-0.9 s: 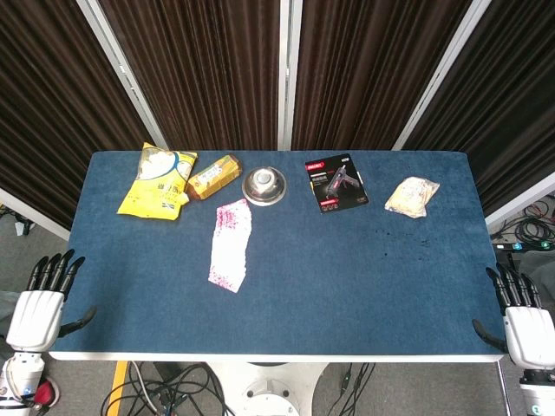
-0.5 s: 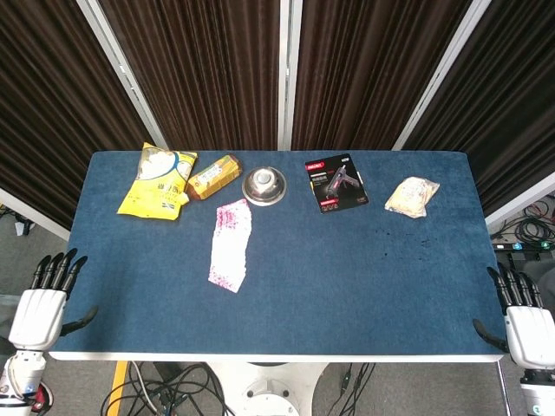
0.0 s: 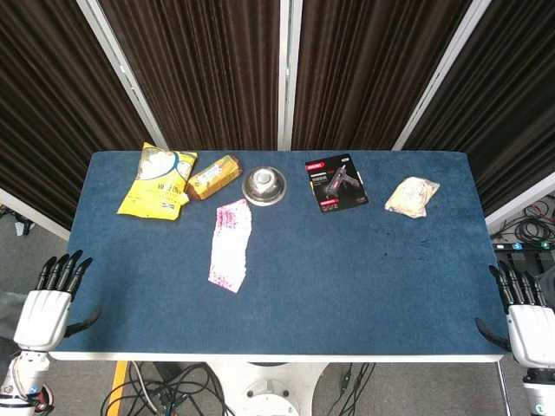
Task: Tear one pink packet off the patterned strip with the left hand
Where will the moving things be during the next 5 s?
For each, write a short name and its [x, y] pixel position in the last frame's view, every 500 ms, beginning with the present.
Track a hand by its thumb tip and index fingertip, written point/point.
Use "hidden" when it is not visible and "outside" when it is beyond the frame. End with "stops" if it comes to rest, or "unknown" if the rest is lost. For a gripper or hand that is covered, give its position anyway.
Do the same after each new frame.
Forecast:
pink patterned packet: [226, 279] [226, 279] [226, 279] [226, 279] [226, 279] [224, 276] [206, 273] [187, 267] [172, 263] stops
left robot hand: [101, 309]/[92, 258] [109, 302]/[107, 252] [156, 304]/[170, 268] [197, 320]/[220, 288] [208, 312]/[232, 281] [208, 307]/[231, 276] [193, 307]/[215, 274] [175, 304]/[195, 270] [158, 296]/[176, 261] [181, 301]/[203, 265] [199, 301]/[221, 267]
right robot hand: [476, 318]/[489, 265] [474, 316]/[488, 263] [473, 311]/[485, 258] [475, 308]/[489, 256] [482, 308]/[498, 255] [482, 306]/[498, 255] [479, 306]/[494, 254] [474, 306]/[488, 253] stops

